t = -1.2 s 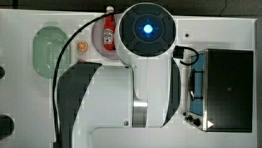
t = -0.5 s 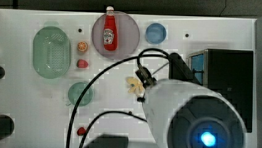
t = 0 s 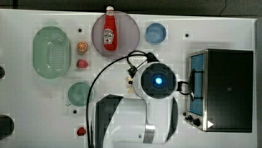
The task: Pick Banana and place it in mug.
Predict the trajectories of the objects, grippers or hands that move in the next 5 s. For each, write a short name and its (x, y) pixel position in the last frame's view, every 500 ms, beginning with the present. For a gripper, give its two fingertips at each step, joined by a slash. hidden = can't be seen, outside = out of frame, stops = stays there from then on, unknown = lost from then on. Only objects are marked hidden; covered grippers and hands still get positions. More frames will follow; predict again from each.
peeled yellow banana: (136, 86) hidden (136, 86) hidden hidden (137, 88) (130, 91) (117, 95) (100, 100) (75, 103) (78, 99)
gripper: (150, 94)/(135, 77) (144, 100)/(131, 86) (145, 93)/(133, 81) (144, 96)/(133, 85) (139, 88)/(134, 82) (141, 90)/(135, 84) (146, 94)/(139, 86) (135, 90)/(125, 81) (89, 104)/(80, 96) (60, 106)/(52, 98) (70, 103)/(65, 95)

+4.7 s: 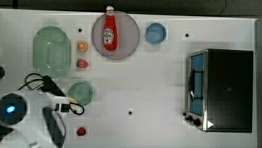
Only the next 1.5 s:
peeled yellow banana: (68, 101) (86, 97) hidden hidden
gripper: (61, 106)/(55, 98) (82, 103)/(74, 92) (83, 101)/(73, 86) (89, 103)/(77, 82)

